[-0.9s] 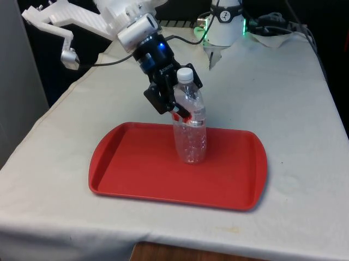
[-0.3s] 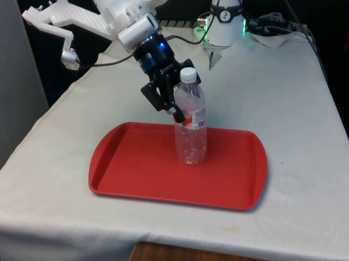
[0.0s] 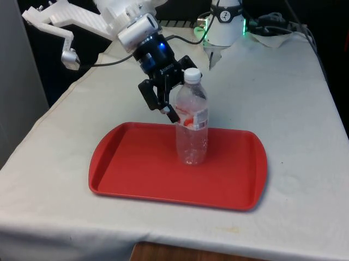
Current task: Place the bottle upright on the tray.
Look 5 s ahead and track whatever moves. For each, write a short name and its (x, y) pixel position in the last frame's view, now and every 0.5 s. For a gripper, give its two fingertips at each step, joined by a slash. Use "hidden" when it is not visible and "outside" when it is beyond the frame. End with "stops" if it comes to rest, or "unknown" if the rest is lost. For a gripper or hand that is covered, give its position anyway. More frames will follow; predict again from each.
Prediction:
black robot gripper: (176, 120)/(200, 97) (173, 117)/(198, 95) (170, 114)/(196, 93) (167, 110)/(194, 90) (165, 105)/(192, 85) (163, 99)/(189, 80) (161, 93)/(186, 76) (159, 88)/(183, 71) (157, 82)/(181, 66) (156, 76)/(178, 61) (154, 70)/(175, 55)

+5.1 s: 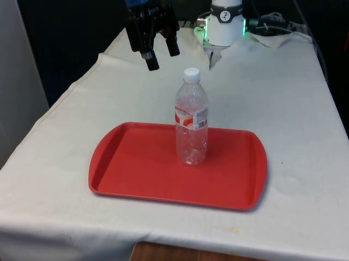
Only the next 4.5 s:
black robot gripper: (154, 69)/(174, 54) (152, 63)/(171, 49) (149, 57)/(168, 43) (149, 47)/(166, 34) (148, 37)/(163, 25) (151, 27)/(165, 16) (158, 18)/(170, 7) (166, 11)/(177, 2) (175, 6)/(185, 1) (181, 3)/(190, 0)

